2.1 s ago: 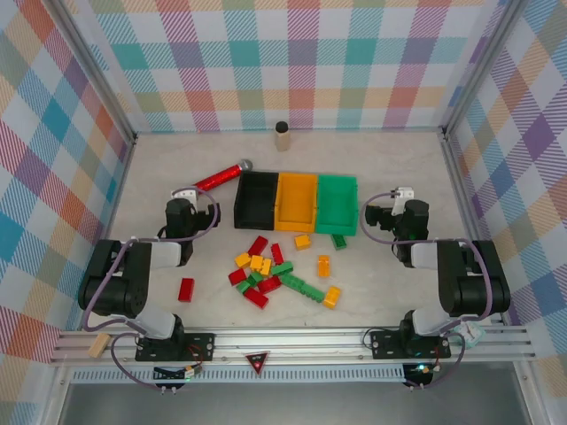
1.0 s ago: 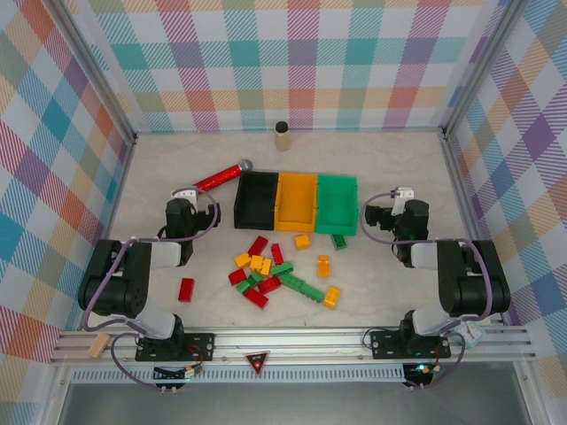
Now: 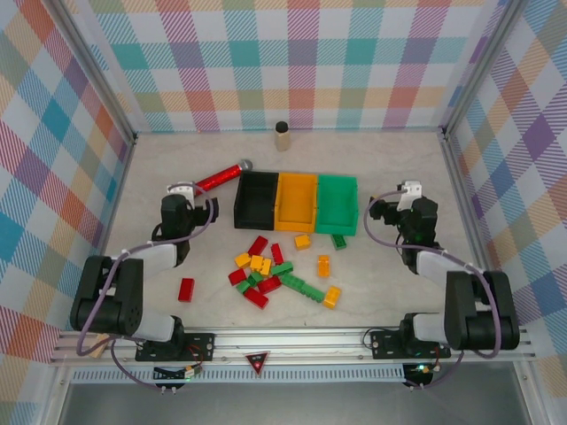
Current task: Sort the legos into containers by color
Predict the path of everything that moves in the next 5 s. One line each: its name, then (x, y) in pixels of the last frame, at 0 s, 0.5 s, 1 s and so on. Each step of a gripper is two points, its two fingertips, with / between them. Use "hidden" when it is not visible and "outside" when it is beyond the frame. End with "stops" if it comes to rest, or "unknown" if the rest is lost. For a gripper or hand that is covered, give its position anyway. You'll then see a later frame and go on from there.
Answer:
long green lego brick: (313, 292) (313, 292) (313, 292) (313, 293) (313, 295) (313, 296) hidden hidden hidden hidden (335, 204)
robot's left gripper: (179, 201)/(209, 200) (170, 197)/(199, 188) (190, 207)/(215, 196) (206, 221)/(230, 212) (204, 217)/(228, 208) stops
robot's right gripper: (377, 196)/(407, 195) (371, 193)/(398, 196) (353, 202)/(373, 206) (306, 280)/(324, 273) (298, 301)/(311, 288) (306, 292)/(310, 289) (309, 265)/(314, 262) (333, 202)/(338, 202) (328, 205)/(342, 203) (339, 248)/(353, 246) (332, 252)/(350, 251)

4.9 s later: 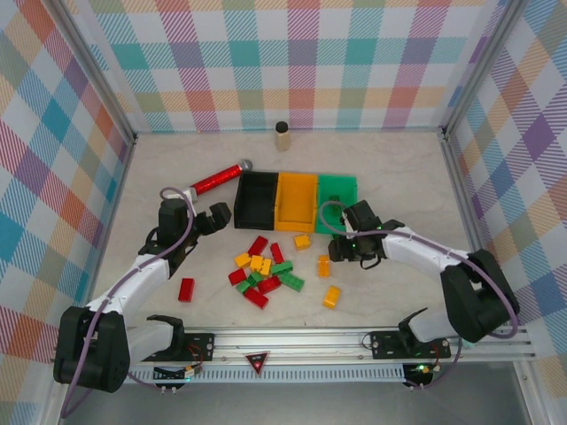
robot's left gripper: (200, 218)/(225, 209) (200, 218)/(225, 209) (200, 218)/(225, 209) (200, 218)/(225, 209) (200, 218)/(225, 209) (207, 221)/(231, 214) (233, 254)/(259, 255) (272, 263)/(296, 274) (280, 262)/(300, 276) (272, 263)/(288, 273) (273, 259)/(286, 268)
robot's right gripper: (334, 254)/(351, 253) (330, 243)/(347, 241) (335, 243)/(343, 242) (338, 236)/(347, 235) (325, 211)/(334, 210) (322, 208)/(339, 206) (324, 218)/(341, 216) (328, 218)/(344, 216) (331, 225)/(347, 223) stops

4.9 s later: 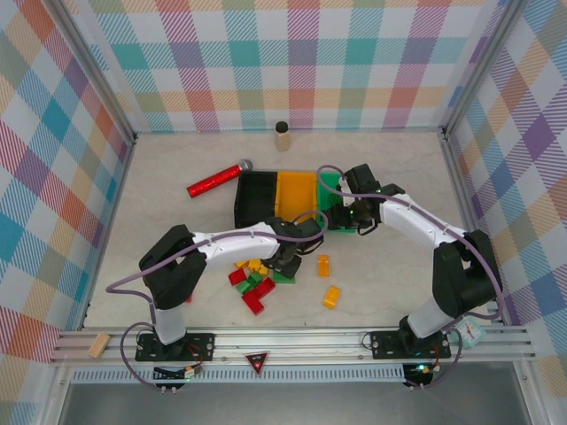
robot's left gripper: (273, 261)/(286, 269) (272, 257)/(284, 264) (271, 262)/(281, 268) (273, 263)/(285, 270) (276, 263)/(289, 270) (280, 265)/(285, 267) (311, 225)/(316, 227) (324, 197)/(335, 200) (294, 197)/(316, 201) (245, 231)/(268, 231) (224, 235)/(248, 232)
robot's right gripper: (330, 224)/(347, 223) (330, 226)/(347, 225) (330, 226)/(347, 225) (330, 227)/(347, 226) (330, 226)/(347, 225) (331, 226)/(347, 225) (339, 219)/(356, 219) (357, 230)/(375, 232) (318, 256)/(334, 254) (290, 284)/(308, 272) (282, 288)/(302, 274)

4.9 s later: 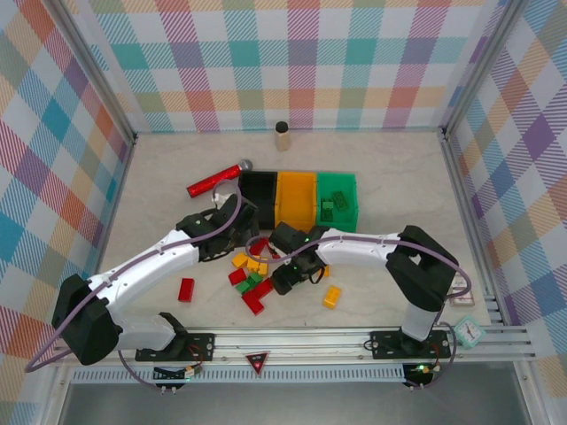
wide green lego brick: (291, 280) hidden hidden hidden (341, 211) stops
yellow lego brick: (263, 267) (263, 267) (263, 267) (263, 267) hidden hidden hidden hidden hidden hidden (273, 259)
robot's left gripper: (226, 233)/(249, 230) (222, 237)/(246, 235) (215, 244)/(239, 242) (216, 252)/(241, 249) (212, 258)/(238, 253) (198, 268)/(220, 255) (199, 272)/(220, 258) (200, 271)/(221, 258) (200, 270)/(221, 257) (201, 272)/(223, 260) (216, 276)/(237, 267)
robot's right gripper: (281, 287)/(301, 273) (287, 283)/(303, 273) (309, 220)/(327, 217) (319, 201)/(343, 201) (272, 258)/(291, 248) (242, 290)/(258, 276) (241, 283)/(256, 271) (251, 281)/(263, 272) (252, 285)/(264, 276) (260, 275)/(269, 269) (320, 208)/(331, 207)

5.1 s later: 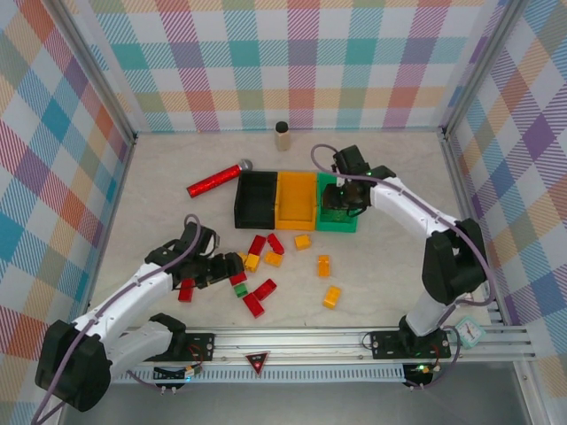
small green lego brick: (241, 290) (241, 290) (241, 290) hidden hidden hidden hidden (327, 197) (327, 197) (327, 197) hidden
robot's left gripper: (219, 278)/(240, 270) (228, 285)/(250, 281) (229, 292)/(249, 290) (234, 289)/(243, 288) (261, 237)/(270, 236) (317, 201)/(326, 201) (326, 191)/(345, 192) (293, 199)/(315, 200) (250, 221)/(271, 217) (229, 237)/(250, 232) (225, 256)/(245, 251)
robot's right gripper: (327, 203)/(338, 204) (323, 195)/(340, 195) (326, 209)/(343, 209) (325, 215)/(343, 214) (332, 216)/(351, 216) (354, 228)/(373, 230) (351, 238)/(370, 241) (332, 257)/(349, 259) (316, 269)/(334, 268) (317, 264)/(325, 263) (298, 226)/(306, 225)

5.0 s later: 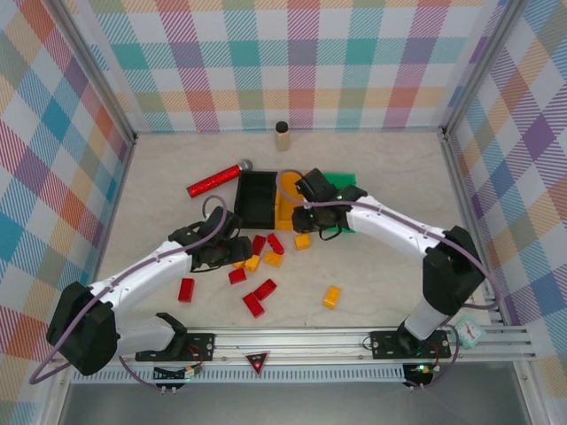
small yellow lego brick: (252, 262) (252, 262) (252, 262) (253, 261) (254, 260) (255, 259) (255, 259) (260, 262) (268, 272) stops
red lego brick: (257, 245) (257, 245) (257, 245) (257, 243) (258, 242) (259, 240) (259, 240) (255, 240) (245, 242) stops
robot's left gripper: (225, 256)/(245, 251) (220, 264)/(241, 259) (224, 265)/(242, 262) (234, 258)/(248, 257) (237, 256)/(243, 256) (237, 236)/(247, 235) (233, 251)/(250, 250) (234, 254)/(249, 253) (230, 263)/(238, 262) (258, 215)/(267, 213) (283, 204)/(299, 203)
robot's right gripper: (298, 225)/(306, 224) (284, 199)/(298, 197) (291, 219)/(306, 216) (302, 225)/(317, 222) (305, 227)/(320, 225) (311, 234)/(327, 232) (316, 239)/(332, 237) (316, 239)/(332, 237) (314, 238)/(330, 237) (319, 247)/(335, 246) (327, 274)/(346, 274)

